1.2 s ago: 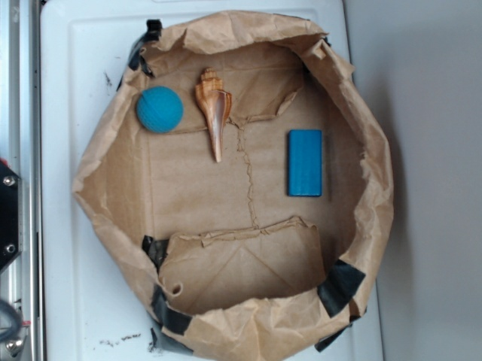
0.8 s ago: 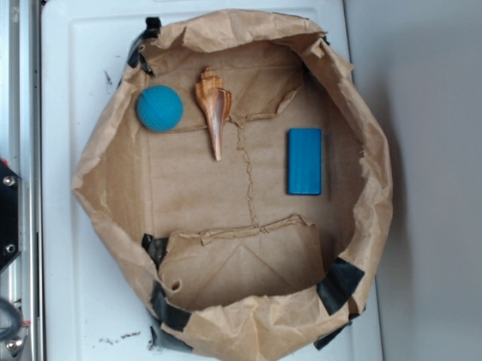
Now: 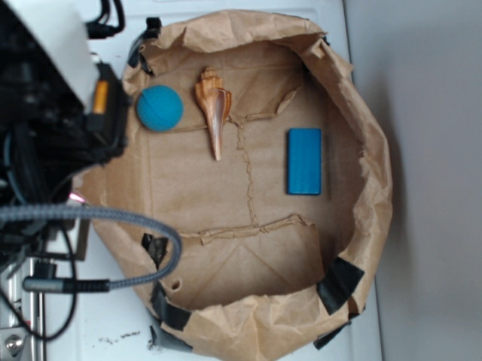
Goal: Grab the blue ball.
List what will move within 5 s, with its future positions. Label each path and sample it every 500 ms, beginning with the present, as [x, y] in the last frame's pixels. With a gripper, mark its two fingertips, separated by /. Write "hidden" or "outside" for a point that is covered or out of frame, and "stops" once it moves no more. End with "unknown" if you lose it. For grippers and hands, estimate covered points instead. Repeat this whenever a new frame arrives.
black robot gripper: [79, 105]/[72, 169] [145, 97]/[113, 121] [223, 74]/[168, 58] [235, 80]/[182, 63] [238, 114]/[185, 99] [234, 120]/[183, 101] [219, 107]/[169, 89] [209, 95]/[161, 77] [208, 88]/[161, 72] [205, 64]/[156, 50] [203, 49]/[153, 36]

